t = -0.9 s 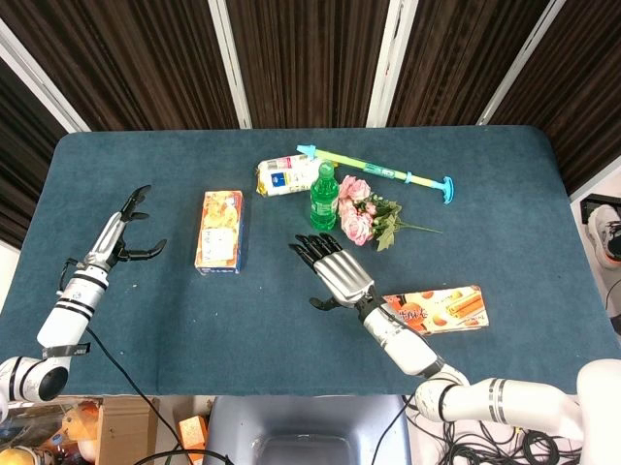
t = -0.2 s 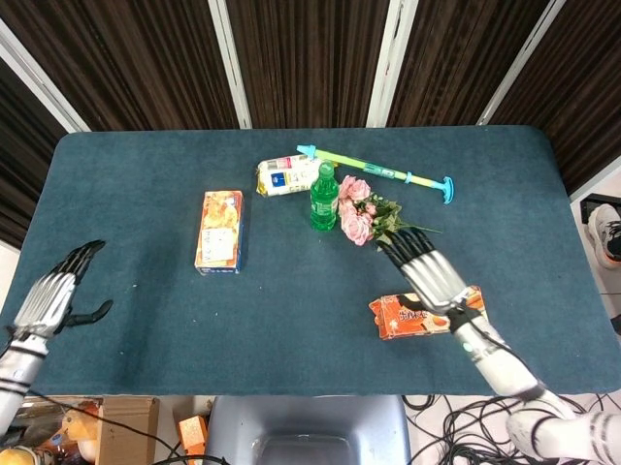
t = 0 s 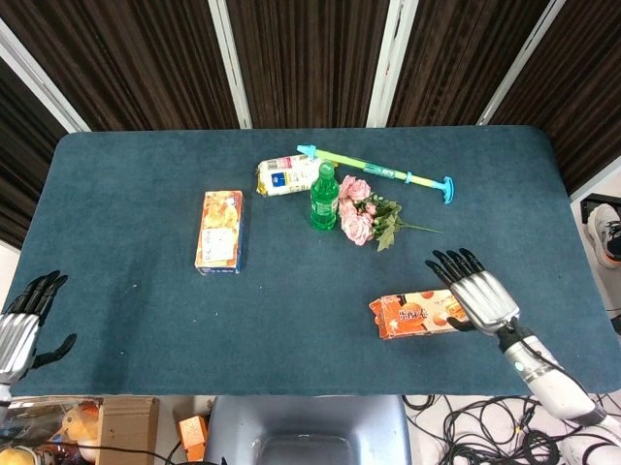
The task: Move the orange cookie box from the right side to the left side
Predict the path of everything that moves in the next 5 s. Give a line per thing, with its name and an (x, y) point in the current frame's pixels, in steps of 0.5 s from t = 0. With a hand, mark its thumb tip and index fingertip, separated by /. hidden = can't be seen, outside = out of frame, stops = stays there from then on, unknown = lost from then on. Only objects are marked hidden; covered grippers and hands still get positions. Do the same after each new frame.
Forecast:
orange cookie box: (430, 312) (430, 312) (428, 311) (410, 309) (312, 288) (239, 289) (218, 287) (213, 292) (213, 292) (181, 295) (136, 309)
left robot hand: (75, 335)/(67, 277) (77, 353)/(72, 296) (80, 353)/(76, 296) (103, 359)/(104, 301) (165, 335)/(171, 273) (180, 325)/(184, 261) (193, 323)/(198, 261) (194, 319)/(204, 255) (194, 320)/(205, 267) (157, 324)/(165, 274) (113, 339)/(119, 292)
right robot hand: (448, 319)/(426, 262) (470, 337)/(447, 283) (455, 330)/(437, 277) (443, 327)/(427, 282) (353, 300)/(332, 255) (275, 304)/(256, 260) (256, 307)/(240, 259) (251, 312)/(233, 263) (254, 310)/(230, 248) (303, 308)/(278, 245) (377, 324)/(353, 261)

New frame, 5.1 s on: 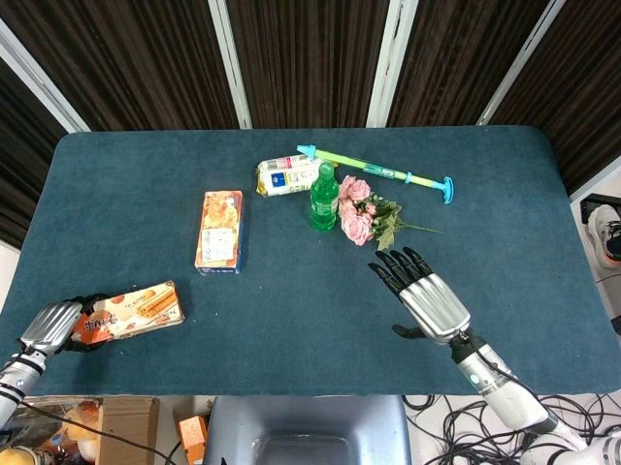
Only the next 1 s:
left robot hand: (105, 343)/(110, 296) (115, 346)/(118, 282) (89, 357)/(89, 301)
right robot hand: (393, 327)/(369, 264) (417, 321)/(400, 257) (519, 349)/(528, 283)

